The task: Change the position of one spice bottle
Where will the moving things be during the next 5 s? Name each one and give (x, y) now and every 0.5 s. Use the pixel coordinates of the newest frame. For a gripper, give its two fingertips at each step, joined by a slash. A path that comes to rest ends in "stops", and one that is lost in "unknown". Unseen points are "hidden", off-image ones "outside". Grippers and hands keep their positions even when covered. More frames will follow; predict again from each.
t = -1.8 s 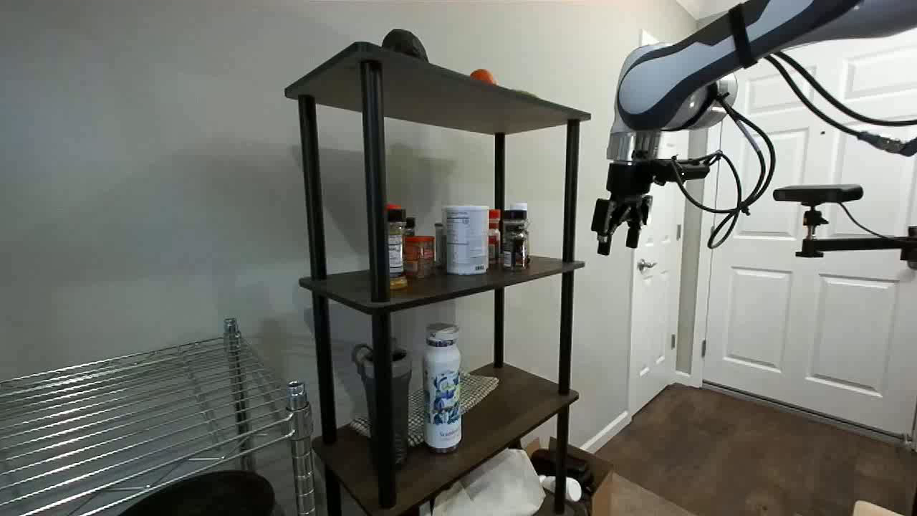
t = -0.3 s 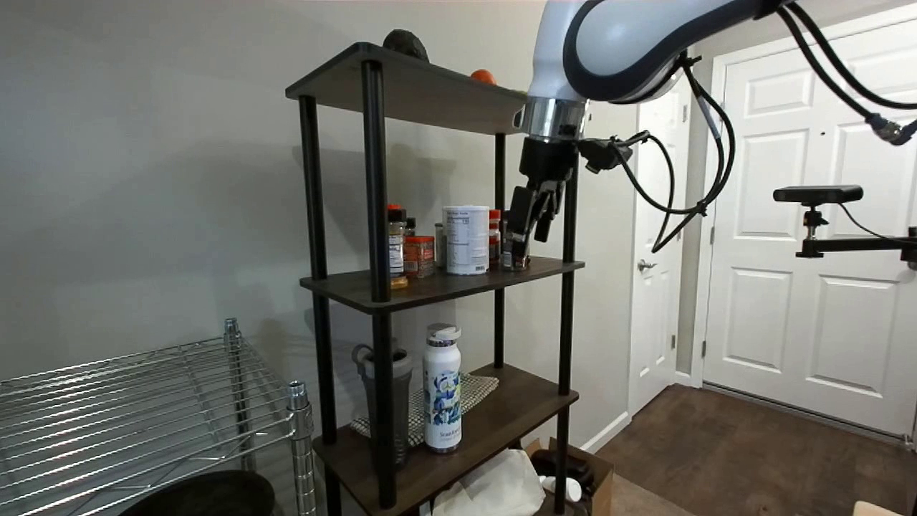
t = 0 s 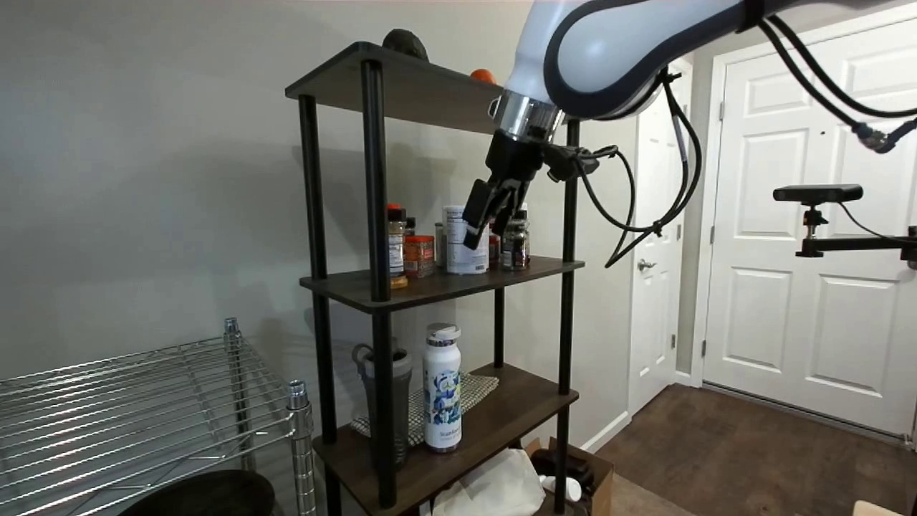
gripper: (498, 235)/(472, 247) (472, 231)/(444, 239) (454, 229)/(424, 232) (435, 217)/(404, 215) (435, 217)/(404, 216) (429, 229)/(396, 228) (417, 217)/(380, 211) (416, 214)/(379, 208) (418, 197)/(381, 189) (417, 210)/(381, 203) (417, 220)/(380, 214)

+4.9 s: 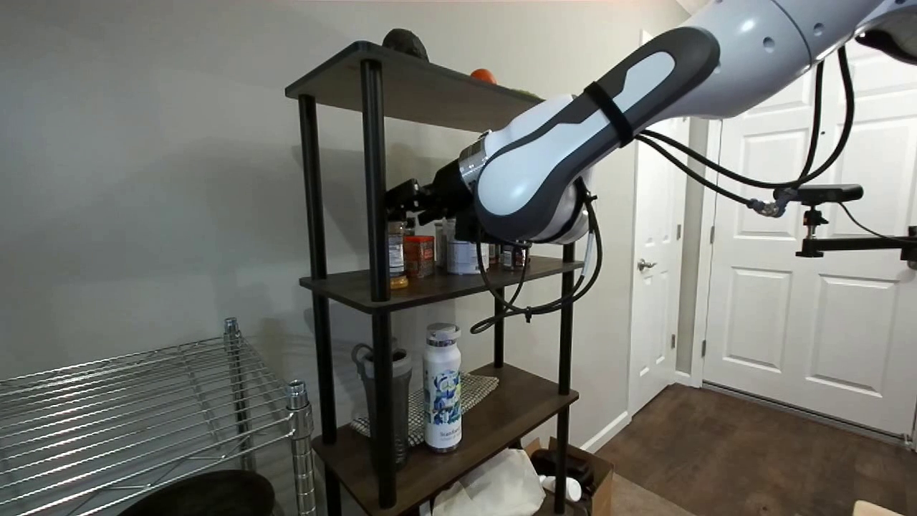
black-capped orange spice bottle: (393, 254) (386, 253) (379, 253) (377, 252) (375, 253) stops
gripper: (418, 221)/(382, 215) (404, 220)/(378, 216) (389, 217)/(381, 215) (391, 215)/(387, 214) (402, 216)/(379, 211) (414, 221)/(378, 212) (407, 228)/(371, 220) (397, 230)/(360, 222) (394, 229)/(357, 222) stops

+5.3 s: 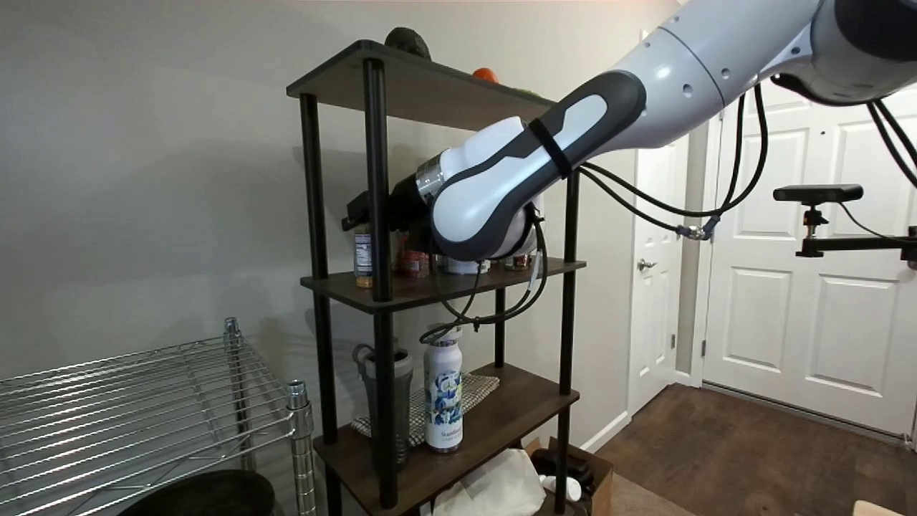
black-capped orange spice bottle: (368, 252) (360, 250) (369, 241) (395, 217) (404, 214) (407, 196) (427, 191) (451, 200) (513, 228) (555, 251) (556, 261)
gripper: (374, 232)/(345, 226) (361, 233)/(337, 228) (369, 218)/(346, 212) (398, 202)/(378, 195) (408, 204)/(388, 196) (408, 185)/(387, 174) (431, 181)/(410, 170) (452, 189)/(431, 178) (511, 215)/(492, 205) (554, 239)/(536, 230) (552, 244)/(534, 237)

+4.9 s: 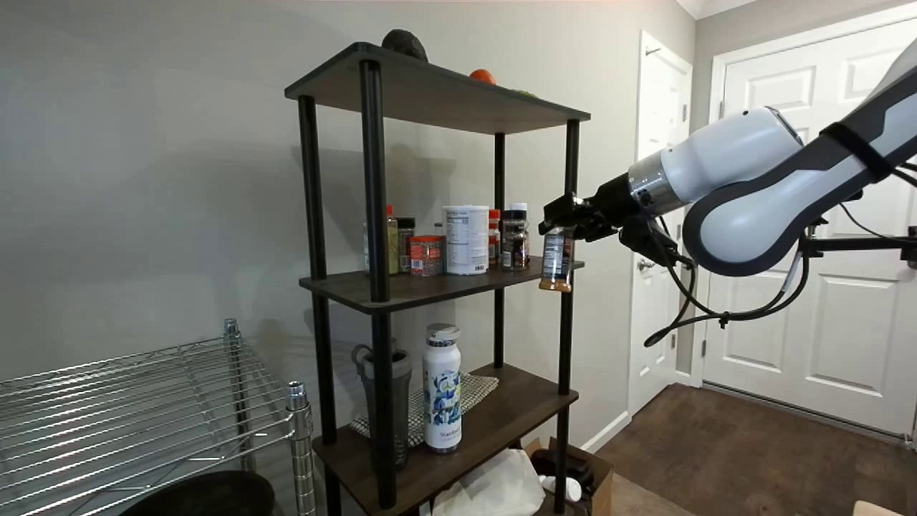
black-capped orange spice bottle: (559, 252) (548, 285) (532, 310) (527, 323) (524, 325) (522, 332) (522, 341) (515, 340) (508, 337) (521, 337) (536, 336)
gripper: (555, 241)/(537, 233) (543, 268)/(525, 264) (525, 294)/(507, 294) (520, 307)/(502, 310) (517, 307)/(499, 310) (512, 312)/(494, 316) (517, 325)/(499, 329) (510, 325)/(492, 327) (504, 323)/(485, 322) (509, 323)/(490, 323) (531, 323)/(513, 324)

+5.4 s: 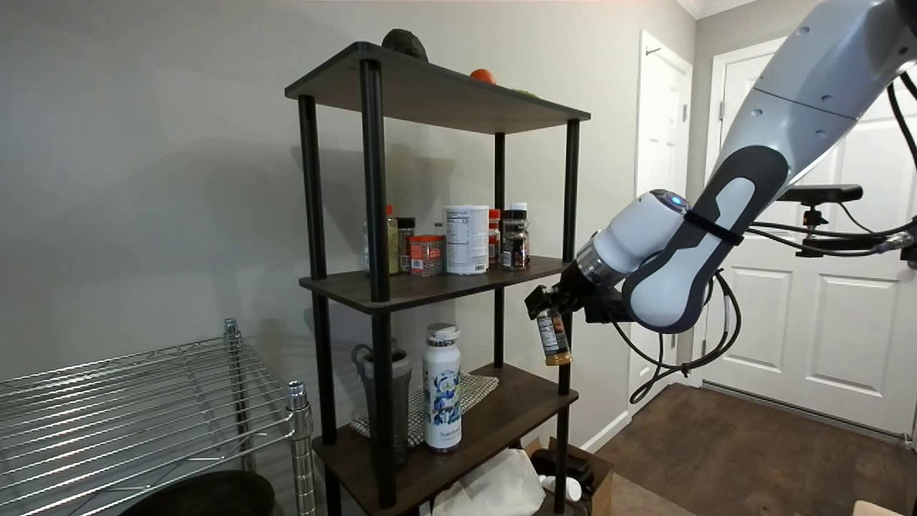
black-capped orange spice bottle: (552, 331) (571, 302) (577, 277) (574, 252) (570, 233) (561, 226) (549, 226) (548, 231) (552, 238) (543, 230) (533, 216)
gripper: (548, 318)/(529, 318) (569, 291)/(550, 289) (577, 266)/(558, 263) (573, 240)/(555, 235) (573, 220)/(554, 214) (562, 209)/(543, 202) (550, 214)/(530, 208) (552, 221)/(533, 215) (555, 227)/(536, 222) (547, 215)/(527, 210) (538, 202)/(517, 199)

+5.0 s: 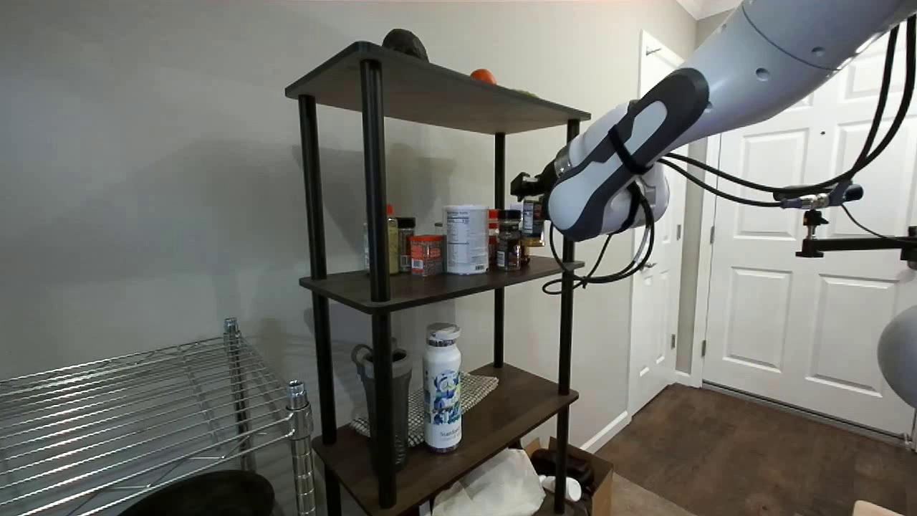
black-capped orange spice bottle: (533, 216) (525, 222) (519, 226) (513, 220) (514, 220) (520, 233) stops
dark peppercorn jar: (509, 241) (501, 240) (497, 240) (492, 239) stops
gripper: (538, 202)/(517, 199) (526, 209)/(504, 207) (528, 212)/(506, 207) (525, 209)/(504, 201) (520, 202)/(500, 194) (535, 220)/(514, 213) (534, 227)/(508, 218) (536, 219)/(501, 207) (536, 180)/(501, 164) (559, 201)/(522, 183) (578, 229)/(542, 208)

